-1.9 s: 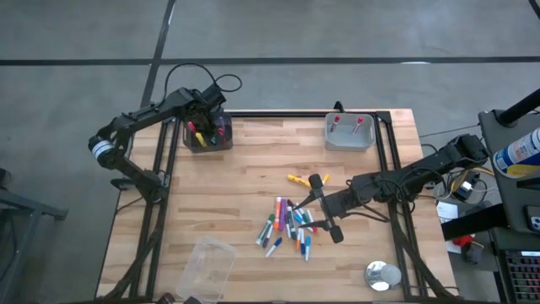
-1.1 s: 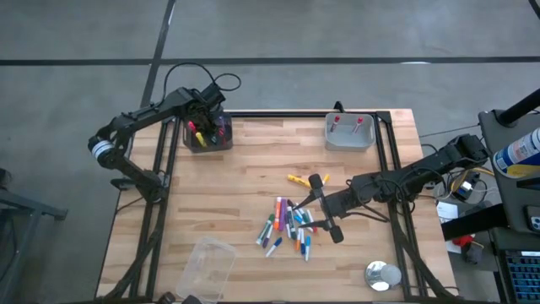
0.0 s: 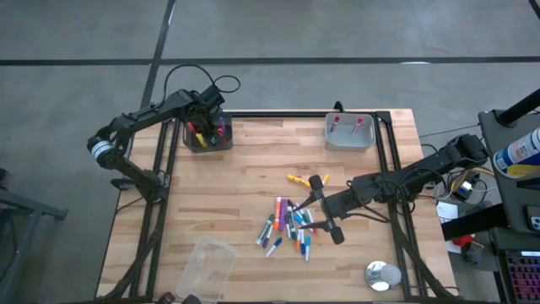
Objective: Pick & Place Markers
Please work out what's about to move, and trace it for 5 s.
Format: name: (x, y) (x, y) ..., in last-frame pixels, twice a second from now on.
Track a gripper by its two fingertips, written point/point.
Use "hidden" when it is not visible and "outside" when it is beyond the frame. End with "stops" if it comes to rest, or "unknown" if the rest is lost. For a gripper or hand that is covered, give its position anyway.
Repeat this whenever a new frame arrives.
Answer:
robot's left gripper: (209, 133)/(211, 135) (209, 133)/(211, 136) (208, 133)/(212, 137) (207, 132)/(211, 136) (205, 125)/(209, 129) (206, 121)/(210, 124) (214, 123)/(217, 128) (232, 148)/(233, 154) (243, 177)/(242, 183) (244, 185)/(244, 191) (246, 185)/(245, 191)
robot's right gripper: (298, 228)/(293, 213) (298, 228)/(293, 213) (298, 228)/(293, 213) (298, 228)/(293, 213) (298, 228)/(293, 213) (298, 228)/(293, 213) (298, 228)/(293, 213) (299, 229)/(293, 214) (295, 214)/(294, 200) (293, 200)/(294, 187) (295, 204)/(295, 190)

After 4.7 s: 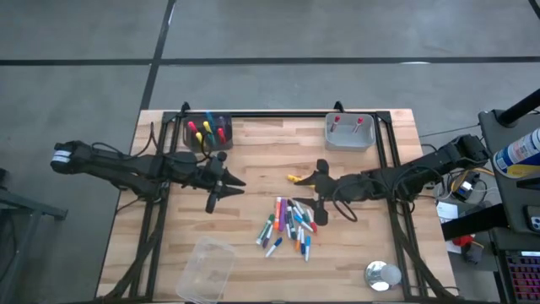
robot's right gripper: (293, 198)/(294, 185) (296, 201)/(295, 188) (296, 199)/(293, 185) (288, 195)/(284, 183) (290, 187)/(287, 175) (293, 171)/(297, 161) (297, 177)/(301, 168) (296, 182)/(300, 173) (297, 185)/(301, 176) (297, 184)/(299, 180) (296, 184)/(297, 181)

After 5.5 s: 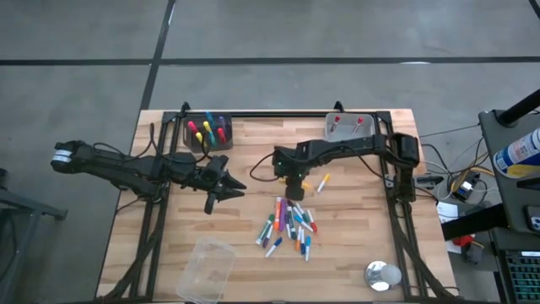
yellow marker: (295, 183) hidden (285, 192) (277, 214) (273, 233) (269, 245) (266, 246) (264, 245) stops
robot's left gripper: (246, 188)/(245, 193) (244, 188)/(243, 193) (243, 185)/(242, 188) (247, 191)/(247, 193) (256, 206)/(257, 206) (260, 216)/(260, 216) (263, 217)/(262, 218) (263, 219)/(262, 219) (263, 220)/(262, 221) (259, 227)/(258, 228) (258, 228)/(258, 230)
robot's right gripper: (288, 185)/(288, 183) (286, 195)/(284, 192) (284, 198)/(282, 197) (278, 218)/(276, 218) (272, 237)/(270, 239) (270, 248)/(269, 250) (268, 253)/(266, 254) (265, 249)/(263, 250) stops

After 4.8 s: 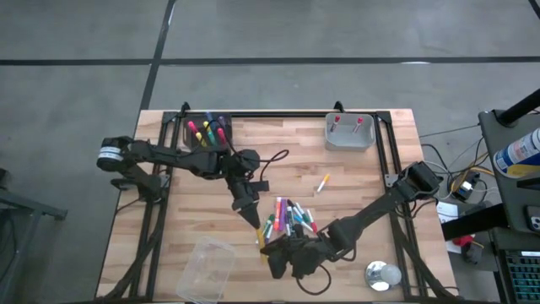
yellow marker: (262, 246) (261, 244) (261, 244) (261, 245) (261, 240) (256, 231) (271, 187) (258, 151) (235, 134) (220, 125) (208, 118)
robot's left gripper: (258, 228)/(258, 230) (259, 228)/(258, 230) (258, 229)/(258, 230) (257, 229)/(257, 230) (258, 221)/(257, 221) (255, 214)/(254, 214) (263, 175)/(262, 176) (248, 143)/(249, 144) (229, 129)/(231, 130) (211, 110)/(213, 112) (195, 106)/(197, 107)
robot's right gripper: (263, 247)/(261, 249) (262, 246)/(261, 248) (262, 246)/(260, 248) (262, 247)/(259, 248) (265, 231)/(261, 229) (278, 205)/(277, 201) (291, 198)/(293, 193) (290, 202)/(292, 199) (284, 208)/(284, 205) (284, 199)/(285, 196) (282, 202)/(282, 199)

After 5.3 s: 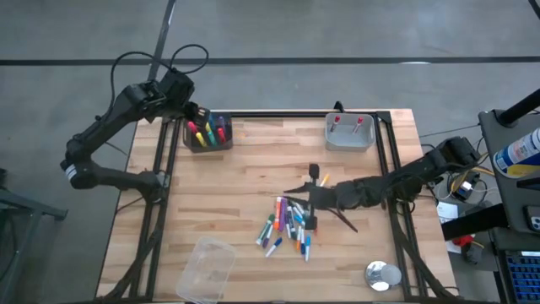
yellow marker: (201, 113) (197, 112) (195, 109) (195, 109) (196, 111) (197, 115) (199, 118) (201, 120) (202, 123) stops
robot's left gripper: (194, 108)/(197, 110) (191, 105)/(194, 106) (187, 101)/(190, 101) (191, 98)/(194, 99) (190, 101)/(193, 101) (192, 105)/(195, 106) (194, 108)/(197, 108) (195, 111)/(198, 111) (196, 113)/(199, 113) stops

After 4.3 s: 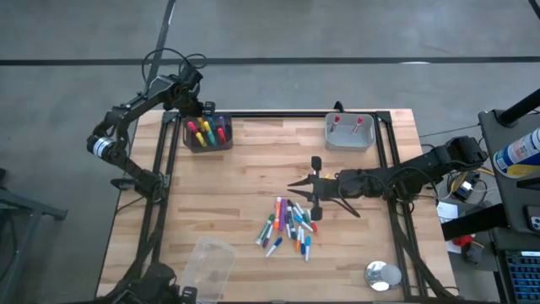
robot's left gripper: (197, 115)/(200, 115) (197, 116)/(200, 116) (197, 115)/(200, 115) (198, 114)/(200, 115) (197, 115)/(200, 115) (198, 116)/(200, 116) (196, 119)/(200, 119) (196, 117)/(201, 117) (196, 111)/(201, 111) (192, 97)/(198, 98) (189, 89)/(195, 90)

